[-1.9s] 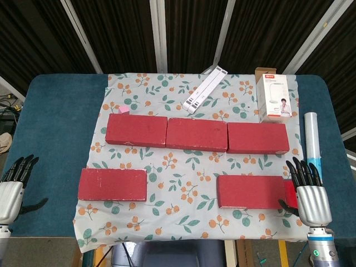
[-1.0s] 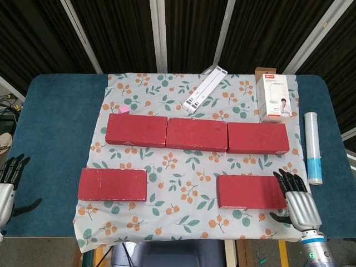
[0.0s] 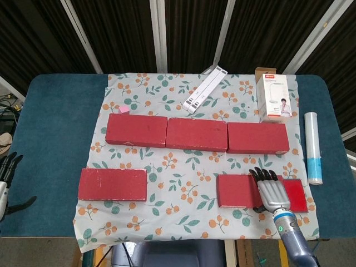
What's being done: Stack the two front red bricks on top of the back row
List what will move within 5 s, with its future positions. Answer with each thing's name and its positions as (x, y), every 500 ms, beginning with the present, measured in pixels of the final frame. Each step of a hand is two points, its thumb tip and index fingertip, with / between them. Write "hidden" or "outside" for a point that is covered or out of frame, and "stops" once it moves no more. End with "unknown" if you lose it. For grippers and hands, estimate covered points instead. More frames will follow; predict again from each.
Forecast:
red brick with chipped edge: (251, 191) (250, 189) (250, 189) (255, 171) (243, 148) (230, 132) (227, 129) (225, 130) (225, 131) stops
right robot hand: (254, 209)/(250, 170) (251, 207)/(247, 169) (250, 206)/(246, 170) (255, 189)/(252, 152) (242, 165)/(240, 128) (229, 147)/(227, 112) (226, 144)/(224, 110) (224, 145)/(222, 112) (225, 145)/(223, 112) stops

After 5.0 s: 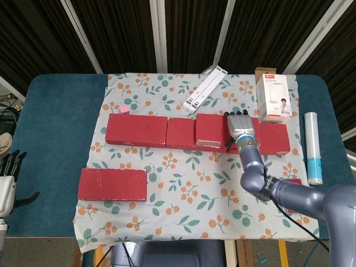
left robot hand: (38, 192)/(26, 153) (38, 192)/(25, 153) (37, 192)/(24, 152) (42, 192)/(28, 152) (49, 191)/(40, 148) (67, 199)/(72, 154) (77, 203)/(91, 161) (97, 205)/(110, 165) (105, 203)/(115, 164) stops
right robot hand: (227, 147)/(225, 113) (228, 148)/(225, 112) (226, 146)/(222, 110) (235, 163)/(230, 122) (262, 196)/(265, 153) (293, 208)/(308, 166) (290, 210)/(304, 168) stops

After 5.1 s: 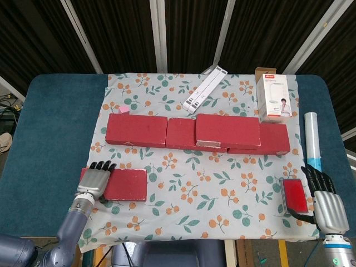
red brick with white specks: (112, 185) (112, 184) (112, 182) (114, 172) (122, 148) (130, 120) (143, 111) (150, 117) (154, 121) (158, 125) (161, 125)
left robot hand: (107, 201)/(116, 164) (108, 201)/(118, 164) (107, 199)/(117, 164) (109, 189)/(119, 154) (117, 165)/(127, 130) (125, 137)/(135, 102) (136, 125)/(147, 93) (143, 129)/(155, 99) (146, 133)/(159, 104) (151, 136)/(164, 107) (153, 136)/(166, 107)
right robot hand: (288, 209)/(302, 167) (288, 209)/(301, 167) (288, 208)/(303, 166) (290, 207)/(305, 166) (294, 205)/(311, 165) (297, 203)/(314, 164) (298, 202)/(315, 163) (299, 201)/(317, 162) (301, 200)/(320, 162) (303, 200)/(323, 162) (305, 200)/(325, 162)

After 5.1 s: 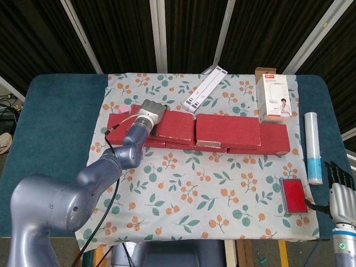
robot's left hand: (158, 124) (160, 126) (158, 124) (160, 124) (163, 126) (163, 124) (163, 120) (159, 117) (162, 120) stops

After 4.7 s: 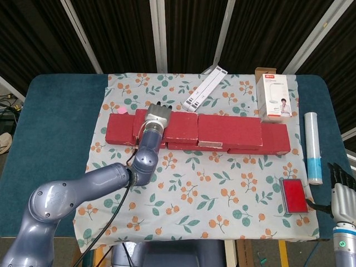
left robot hand: (160, 140)/(171, 106) (159, 140)/(169, 107) (159, 141)/(169, 107) (159, 141)/(169, 107) (158, 138)/(169, 104) (130, 134)/(140, 100) (112, 138)/(120, 108) (117, 143)/(126, 115) (127, 146)/(135, 118) (124, 145)/(133, 117) (109, 147)/(117, 116)

